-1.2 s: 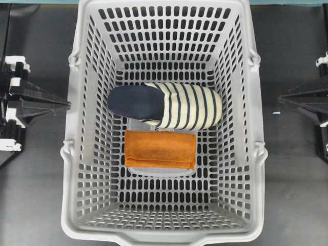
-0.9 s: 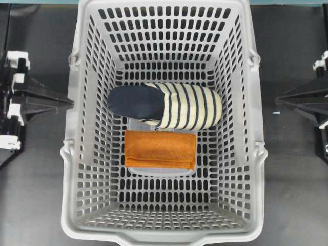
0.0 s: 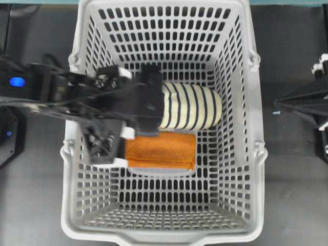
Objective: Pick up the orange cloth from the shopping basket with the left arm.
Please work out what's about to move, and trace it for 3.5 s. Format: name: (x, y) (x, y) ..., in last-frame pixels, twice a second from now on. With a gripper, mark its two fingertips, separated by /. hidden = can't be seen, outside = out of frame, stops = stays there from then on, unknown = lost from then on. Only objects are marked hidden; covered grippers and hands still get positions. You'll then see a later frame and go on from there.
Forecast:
orange cloth: (160, 150) (160, 150) (160, 150) (161, 149) (162, 149) (162, 139) (161, 130) (160, 129)
robot's left gripper: (150, 126)/(150, 130) (170, 124)/(169, 162) (175, 131)/(175, 169) (168, 136)/(167, 172) (168, 147)/(168, 155) (181, 133)/(180, 142) (177, 118)/(176, 128) (176, 118)/(176, 129)
robot's right gripper: (287, 104)/(286, 96) (291, 103)/(290, 95) (292, 103)/(291, 96) (292, 104)/(291, 97) (292, 104)/(292, 96) (296, 103)/(295, 95) stops

